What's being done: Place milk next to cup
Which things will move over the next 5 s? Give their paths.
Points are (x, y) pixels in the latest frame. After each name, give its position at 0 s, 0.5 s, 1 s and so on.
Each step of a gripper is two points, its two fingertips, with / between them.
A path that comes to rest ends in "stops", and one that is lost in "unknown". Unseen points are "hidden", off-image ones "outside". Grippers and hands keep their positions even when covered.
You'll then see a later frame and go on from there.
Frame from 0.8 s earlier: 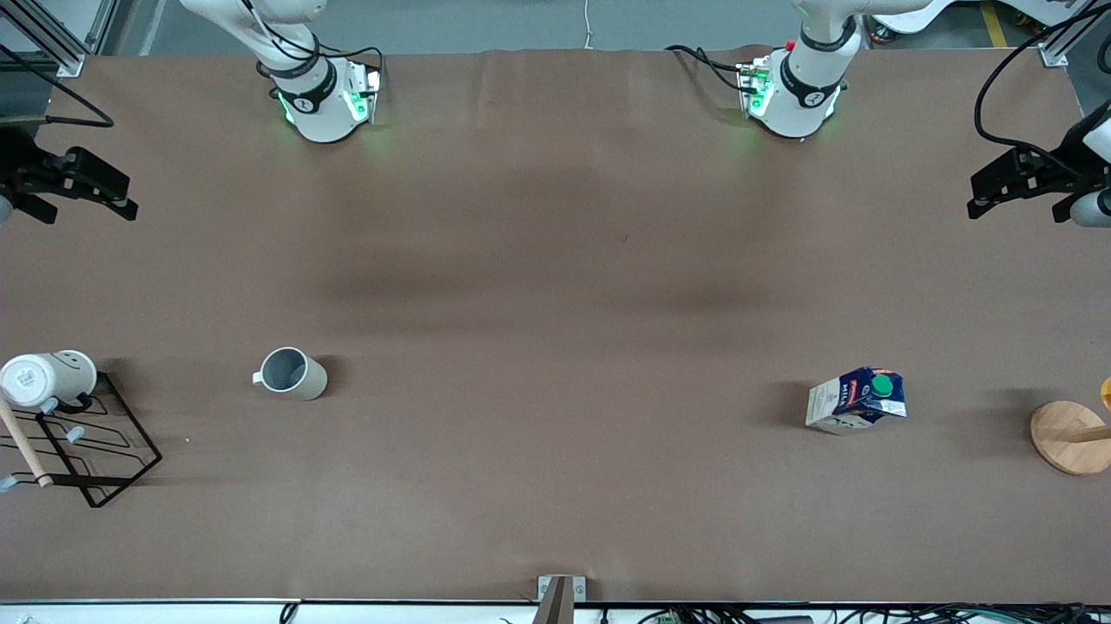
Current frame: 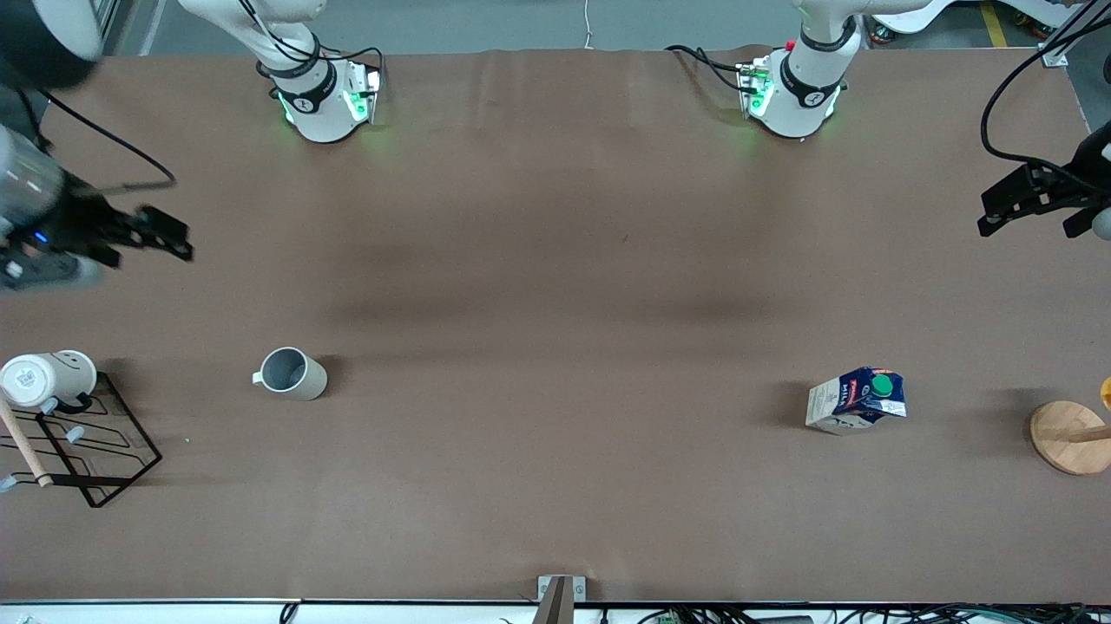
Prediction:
grey cup: (292, 373) (292, 373) (292, 373) (292, 373) (292, 373) (292, 373) (293, 376) (318, 370) (387, 356) (468, 343) (540, 331)
robot's left gripper: (982, 232)/(1061, 233) (935, 319)/(1002, 319) (883, 390)/(942, 392) (858, 393)/(915, 399) (845, 391)/(899, 399) (846, 397)/(893, 404) (859, 401)/(881, 405) (866, 405)/(888, 408) (874, 409)/(896, 412) (878, 408)/(901, 410) (841, 396)/(864, 396)
robot's right gripper: (123, 262)/(190, 256) (231, 340)/(286, 332) (274, 358)/(324, 352) (281, 360)/(328, 356) (286, 368)/(332, 364) (300, 371)/(330, 368) (306, 375)/(309, 375) (315, 372)/(317, 372) (443, 328)/(445, 328) (543, 317)/(545, 317) (557, 328)/(560, 328)

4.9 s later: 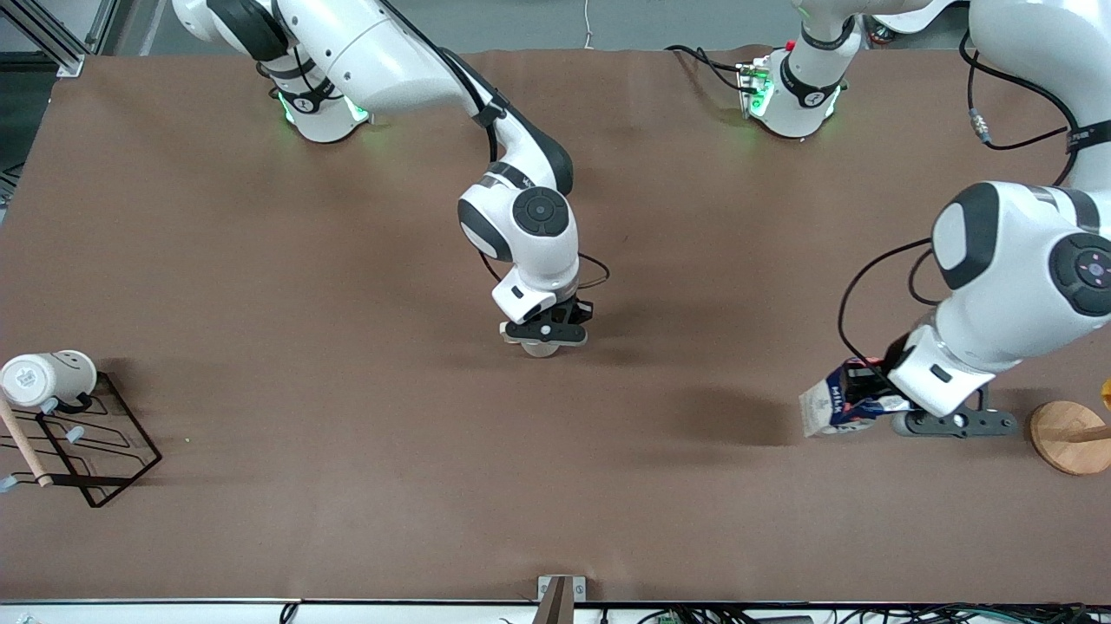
blue and white milk carton: (851, 399) (780, 364) (710, 330) (637, 288) (579, 258) (555, 263) (551, 273) stops
robot's left gripper: (850, 398)/(873, 398) (779, 371)/(801, 370) (708, 322)/(731, 320) (630, 273)/(653, 273) (559, 232)/(581, 233) (539, 248)/(560, 250) (530, 258)/(551, 260) (530, 259)/(550, 260) (536, 262)/(555, 263) (532, 264)/(563, 265) (523, 265)/(575, 260)
robot's right gripper: (557, 328)/(559, 328) (545, 328)/(573, 329) (536, 332)/(585, 339) (411, 325)/(465, 338) (216, 316)/(275, 318) (102, 301)/(165, 295) (69, 265)/(136, 259) (36, 246)/(108, 242) (41, 240)/(112, 237) (54, 237)/(124, 233) (52, 236)/(123, 232)

